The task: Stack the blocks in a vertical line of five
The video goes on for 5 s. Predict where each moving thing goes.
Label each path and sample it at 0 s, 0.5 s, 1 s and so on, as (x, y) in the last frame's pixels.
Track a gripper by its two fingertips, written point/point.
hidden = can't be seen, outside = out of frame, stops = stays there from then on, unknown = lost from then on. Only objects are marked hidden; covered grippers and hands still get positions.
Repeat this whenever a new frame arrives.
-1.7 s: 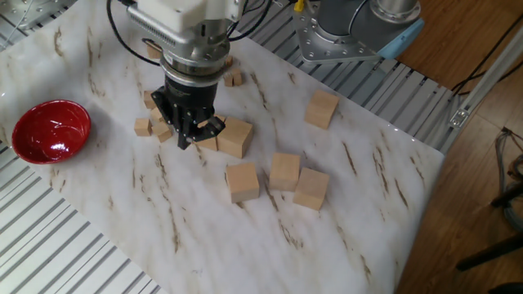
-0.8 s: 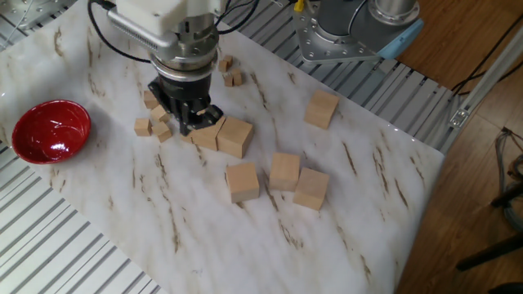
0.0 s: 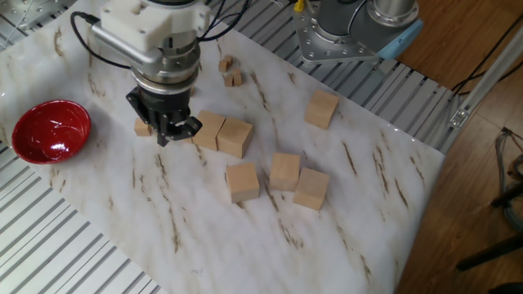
gripper: (165, 142)/(165, 141) (161, 136)/(161, 136) (165, 141)/(165, 141) (171, 146)/(171, 145) (171, 143)/(171, 143) (175, 138)/(175, 138) (178, 142)/(177, 141) (173, 132)/(173, 132) (169, 135)/(169, 134) (183, 131)/(183, 131) (185, 140)/(184, 140)

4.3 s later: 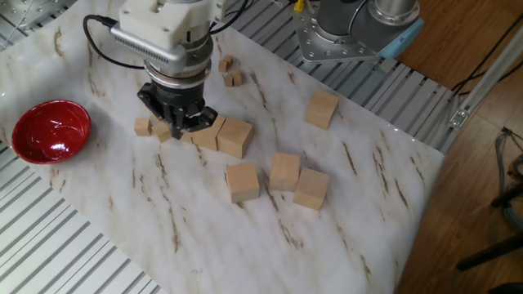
gripper: (178, 134)/(178, 133) (186, 131)/(186, 131) (182, 142)/(181, 142) (182, 142)/(182, 141) (188, 141)/(188, 141) (201, 136)/(201, 136) (197, 137)/(196, 137) (182, 127)/(181, 127) (168, 116)/(168, 116) (175, 124)/(174, 124) (214, 121)/(197, 132)

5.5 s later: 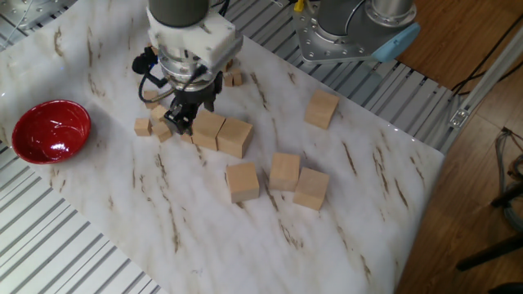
large wooden cube: (208, 131) (208, 131) (208, 132) (208, 132) (208, 133) (204, 137) (204, 132) (196, 134) (190, 141) (185, 155) (177, 166)
gripper: (213, 105)/(186, 134) (203, 110)/(183, 142) (207, 118)/(189, 149) (214, 113)/(194, 143) (214, 120)/(195, 147) (208, 132)/(199, 143) (206, 127)/(197, 136) (198, 127)/(187, 137) (191, 133)/(181, 144) (186, 149)/(175, 159) (177, 159)/(167, 168)

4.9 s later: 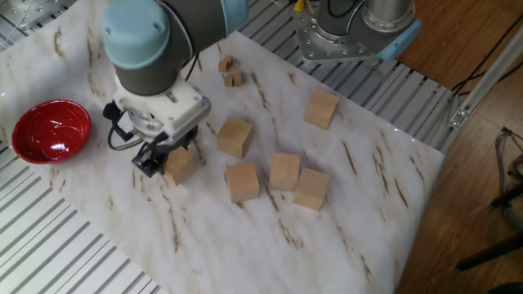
gripper: (179, 158)/(168, 167) (178, 164)/(165, 174) (188, 165)/(175, 176) (186, 164)/(172, 176) (187, 157)/(164, 178) (190, 151)/(161, 179) (187, 138)/(158, 167) (191, 114)/(161, 143) (217, 106)/(186, 134) (244, 121)/(217, 148) (245, 123)/(222, 153)

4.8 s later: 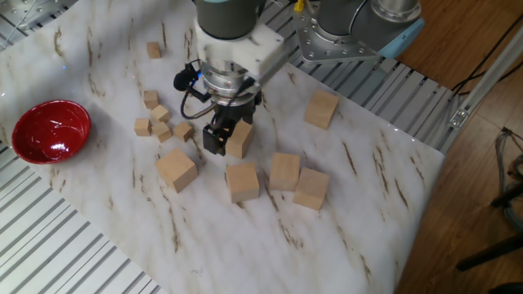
gripper: (248, 122)/(222, 151) (245, 123)/(224, 153) (244, 125)/(225, 154) (245, 129)/(226, 157) (243, 128)/(224, 154) (245, 124)/(224, 150) (245, 121)/(223, 148) (244, 120)/(220, 146) (253, 124)/(227, 149) (247, 131)/(228, 149) (244, 135)/(232, 144)

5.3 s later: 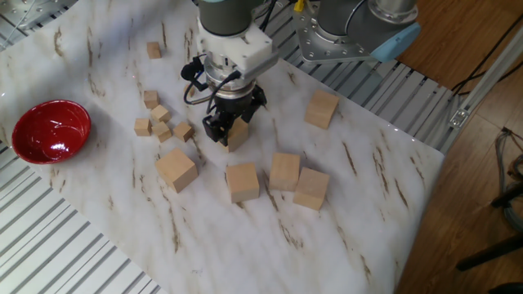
large wooden cube: (232, 132) (231, 127) (226, 120) (215, 116) (199, 121) (188, 134) (178, 145) (173, 159) (176, 163) (180, 162) (181, 160)
gripper: (245, 130)/(230, 141) (246, 124)/(228, 136) (240, 116)/(222, 127) (226, 109)/(208, 120) (214, 115)/(195, 128) (200, 130)/(183, 142) (187, 142)/(172, 155) (184, 155)/(168, 167) (187, 159)/(171, 172) (192, 156)/(176, 170) (193, 154)/(177, 168)

